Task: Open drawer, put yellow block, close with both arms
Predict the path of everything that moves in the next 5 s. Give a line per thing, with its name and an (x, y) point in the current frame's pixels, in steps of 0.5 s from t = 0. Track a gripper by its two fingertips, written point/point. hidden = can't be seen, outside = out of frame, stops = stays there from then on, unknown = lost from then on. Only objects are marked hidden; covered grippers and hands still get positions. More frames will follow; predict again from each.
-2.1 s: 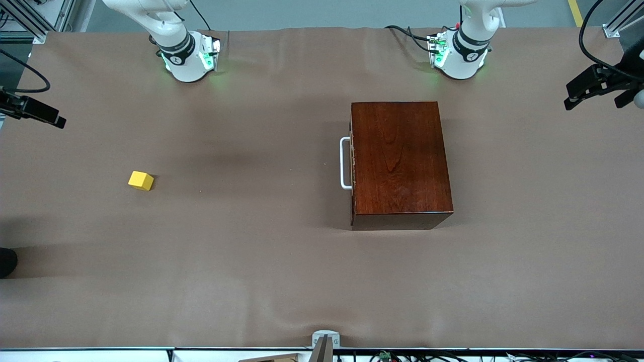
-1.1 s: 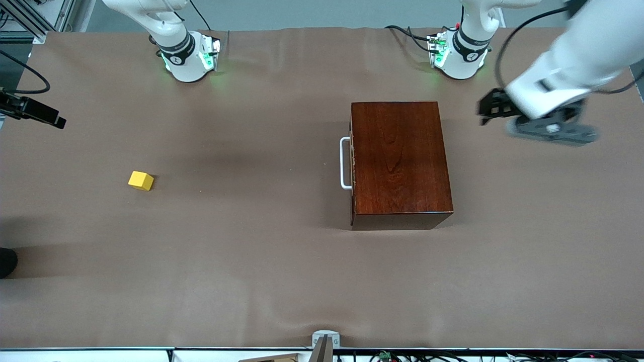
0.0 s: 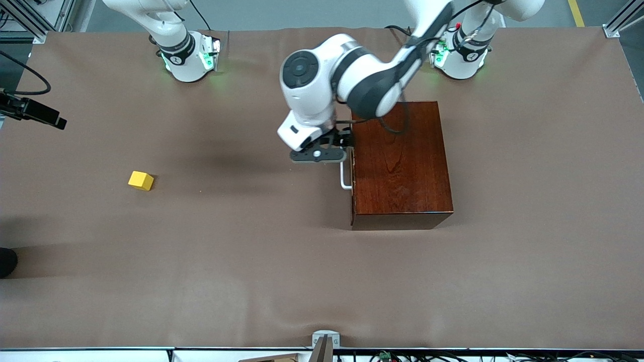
wooden drawer with white handle: (390, 165) (390, 165) (390, 165) (390, 165) (390, 165) (389, 165) (380, 165) (372, 165) (359, 165) (351, 165) (347, 165)
robot's left gripper: (313, 151)/(344, 150) (305, 153)/(333, 152) (311, 154)/(337, 153) (315, 157)/(341, 156) (317, 158)/(343, 156) (318, 160)/(344, 156) (314, 162)/(340, 157) (299, 162)/(326, 158) (283, 161)/(311, 156) (267, 159)/(295, 155) (259, 159)/(288, 155)
robot's right gripper: (24, 116)/(64, 125) (24, 116)/(64, 125) (24, 117)/(64, 125) (25, 117)/(65, 125) (27, 118)/(66, 127) (29, 120)/(68, 128) (30, 121)/(69, 129) (30, 121)/(69, 129) (31, 121)/(70, 129) (31, 123)/(70, 131) (33, 129)/(70, 138)

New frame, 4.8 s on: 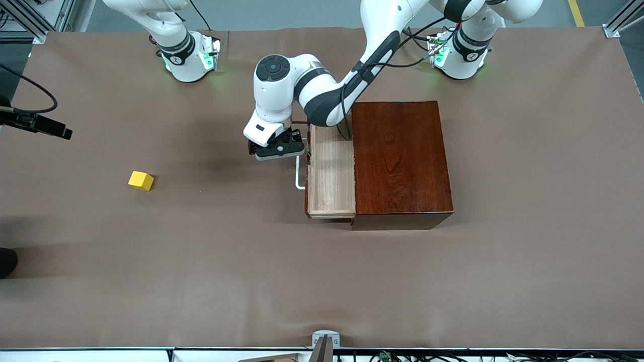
yellow block: (141, 181) (141, 181) (141, 181) (141, 181) (141, 181) (141, 181) (142, 181) (142, 182) (141, 182) (141, 180) (150, 172)
robot's left gripper: (261, 158)/(289, 154) (268, 162)/(302, 155) (349, 164)/(387, 153) (462, 154)/(504, 142) (541, 146)/(587, 137) (569, 133)/(615, 127) (559, 121)/(605, 115) stops
robot's right gripper: (32, 126)/(69, 135) (42, 138)/(77, 148) (49, 155)/(79, 166) (70, 170)/(97, 181) (94, 173)/(120, 183) (112, 175)/(136, 184) (121, 178)/(144, 184) (124, 176)/(145, 180) (128, 175)/(145, 179) (132, 175)/(146, 178) (125, 167)/(140, 170)

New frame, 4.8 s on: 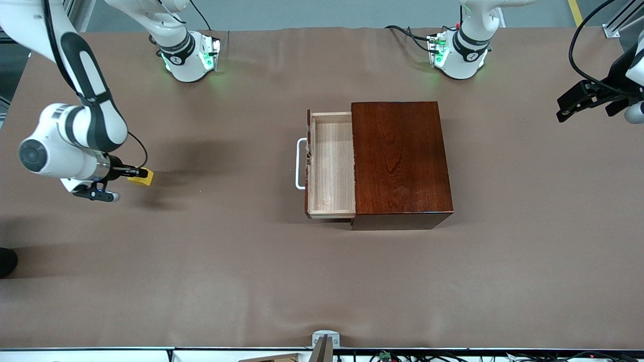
yellow block: (141, 177) (161, 166) (194, 155) (237, 145) (274, 146) (309, 149) (325, 152) stops
robot's left gripper: (561, 119)/(606, 113) (561, 121)/(607, 115) (561, 122)/(606, 116) (563, 124)/(609, 118) (561, 126)/(607, 120) (559, 125)/(605, 120) (541, 128)/(586, 124) (489, 127)/(532, 127) (451, 128)/(491, 128) (411, 125)/(449, 123) (354, 131)/(389, 123)
robot's right gripper: (130, 171)/(144, 174) (139, 159)/(155, 164) (185, 147)/(198, 158) (233, 133)/(241, 148) (281, 136)/(285, 152) (311, 140)/(313, 156) (325, 143)/(328, 159) (329, 146)/(332, 162) (329, 143)/(331, 167) (309, 141)/(311, 171) (269, 142)/(276, 174)

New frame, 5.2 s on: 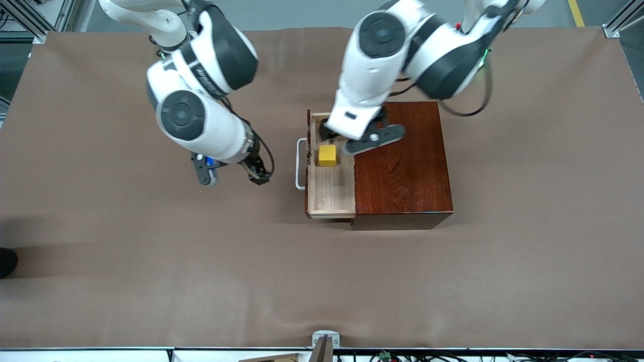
yellow block: (327, 156) (327, 156) (327, 156) (328, 156) (337, 155) (353, 157) hidden hidden hidden hidden hidden
wooden drawer with white handle: (347, 165) (347, 165) (347, 165) (348, 165) (358, 165) (378, 165) (388, 165) stops
robot's left gripper: (329, 142)/(361, 131) (283, 161)/(311, 146) (259, 173)/(279, 157) (273, 178)/(291, 159) (289, 180)/(304, 158) (310, 184)/(322, 160) (324, 183)/(334, 158) (327, 181)/(337, 156) (322, 172)/(344, 149) (383, 174)/(414, 152) (452, 168)/(490, 150)
robot's right gripper: (254, 140)/(265, 172) (205, 135)/(226, 163) (152, 132)/(179, 156) (108, 127)/(137, 147) (68, 112)/(107, 119) (51, 104)/(92, 105) (36, 102)/(80, 101) (31, 98)/(72, 95) (26, 101)/(68, 100) (27, 103)/(68, 102) (21, 107)/(64, 105)

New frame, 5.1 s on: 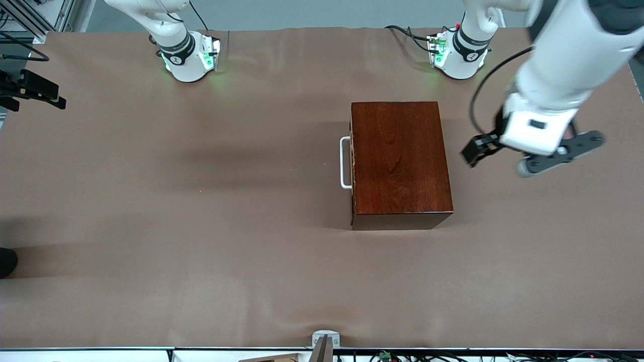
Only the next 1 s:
robot's left gripper: (471, 163)/(510, 147) (518, 131)/(562, 123) (537, 111)/(584, 109)

